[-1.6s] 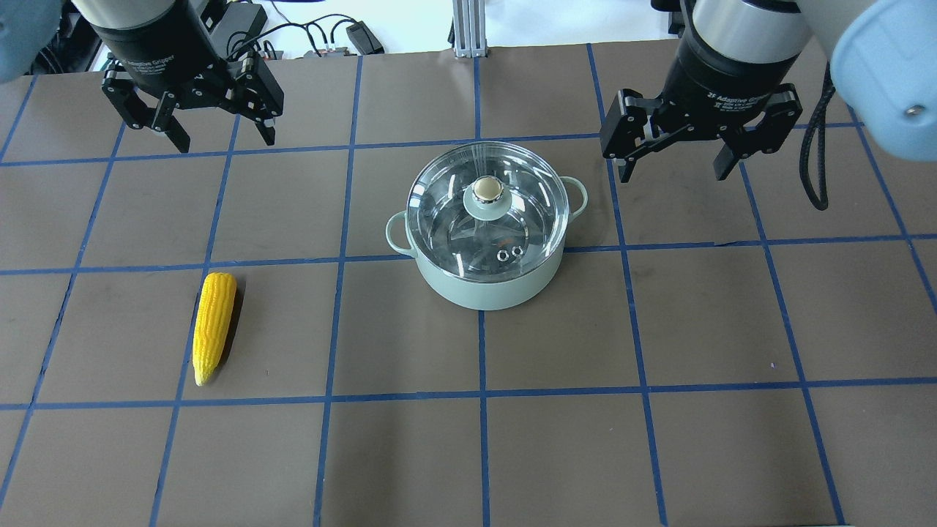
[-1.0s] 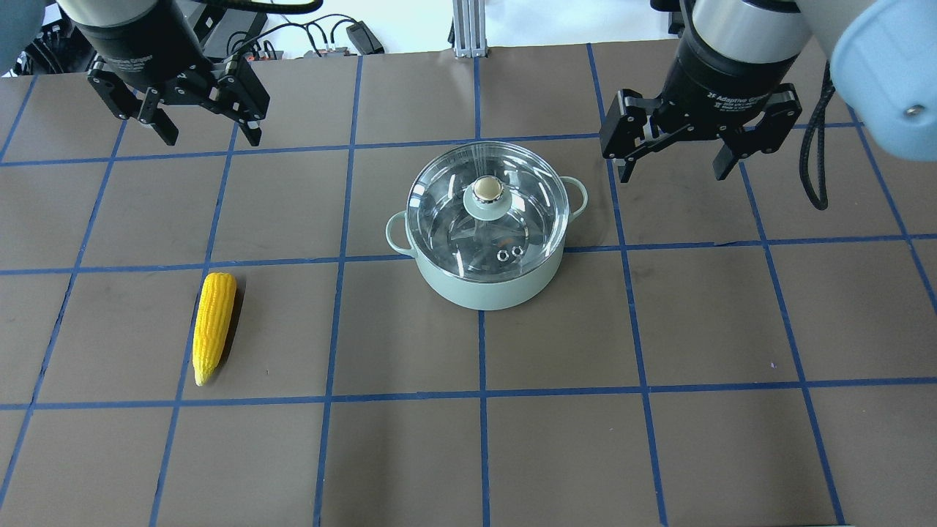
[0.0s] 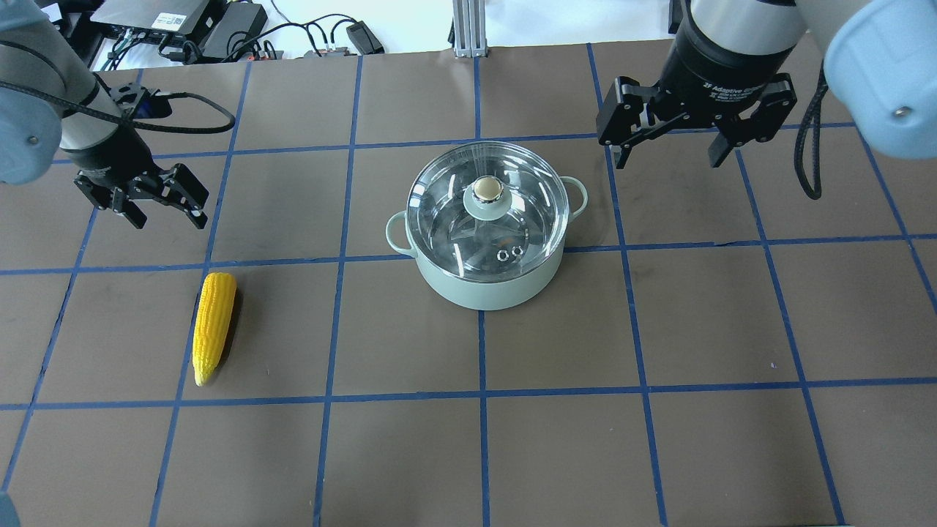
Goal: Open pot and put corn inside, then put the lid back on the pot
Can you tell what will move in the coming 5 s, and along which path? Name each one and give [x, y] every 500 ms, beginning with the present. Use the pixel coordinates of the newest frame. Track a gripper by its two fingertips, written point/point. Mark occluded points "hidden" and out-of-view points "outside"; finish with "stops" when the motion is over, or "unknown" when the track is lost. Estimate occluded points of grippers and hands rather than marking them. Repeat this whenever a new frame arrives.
yellow corn cob: [214, 326] [214, 326] [214, 326] [213, 332] [211, 329] [179, 286] [197, 232] [247, 198] [311, 187] [401, 174] [456, 178]
glass pot lid with knob: [488, 211] [488, 211] [488, 211] [488, 211] [488, 211] [488, 211] [488, 210] [496, 201] [594, 172] [703, 174] [728, 186]
robot's left gripper: [145, 223]/[201, 223] [176, 268]/[227, 267] [174, 301]/[225, 304] [199, 306]/[246, 306] [215, 307]/[238, 306] [170, 262]/[198, 260] [195, 202]/[217, 201] [243, 167]/[264, 167] [300, 159]/[322, 157] [398, 144]/[421, 138] [453, 144]/[474, 139]
robot's right gripper: [623, 164]/[710, 161] [552, 137]/[626, 140] [471, 155]/[534, 161] [459, 174]/[517, 179] [464, 191]/[516, 194] [470, 195]/[516, 198] [476, 195]/[510, 197] [478, 186]/[511, 187] [569, 142]/[608, 142] [704, 147]/[749, 145] [717, 157]/[763, 155]

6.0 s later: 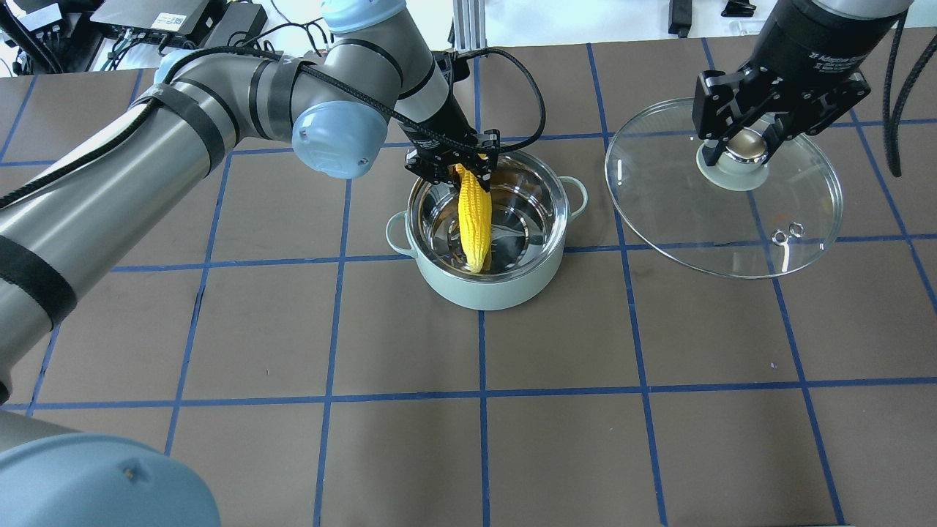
glass pot lid with knob: [723, 189] [722, 187] [719, 187] [681, 184] [569, 179] [498, 191] [489, 205] stops
robot's left gripper: [465, 191]/[485, 187] [467, 199]/[500, 193] [429, 194]/[487, 187] [366, 149]/[429, 150] [293, 115]/[362, 116] [231, 104]/[302, 100] [214, 119]/[287, 114] [222, 147]/[295, 142] [225, 160]/[297, 155] stops
robot's right gripper: [712, 158]/[758, 157] [710, 158]/[755, 157] [707, 158]/[752, 157] [683, 159]/[728, 158] [547, 154]/[584, 154] [483, 171]/[517, 170] [479, 191]/[511, 189] [473, 197]/[505, 195] stops

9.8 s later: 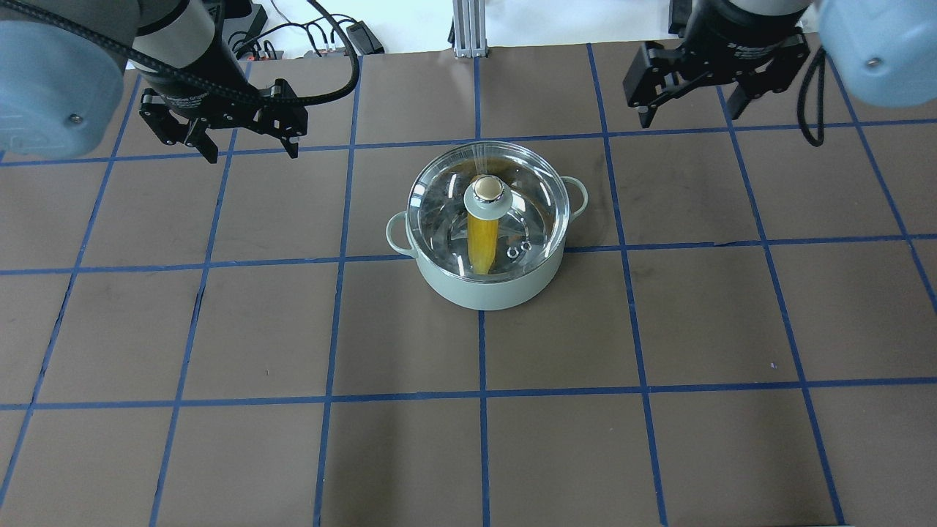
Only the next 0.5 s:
robot's right gripper: [654, 120]/[736, 112] [673, 124]/[758, 122]

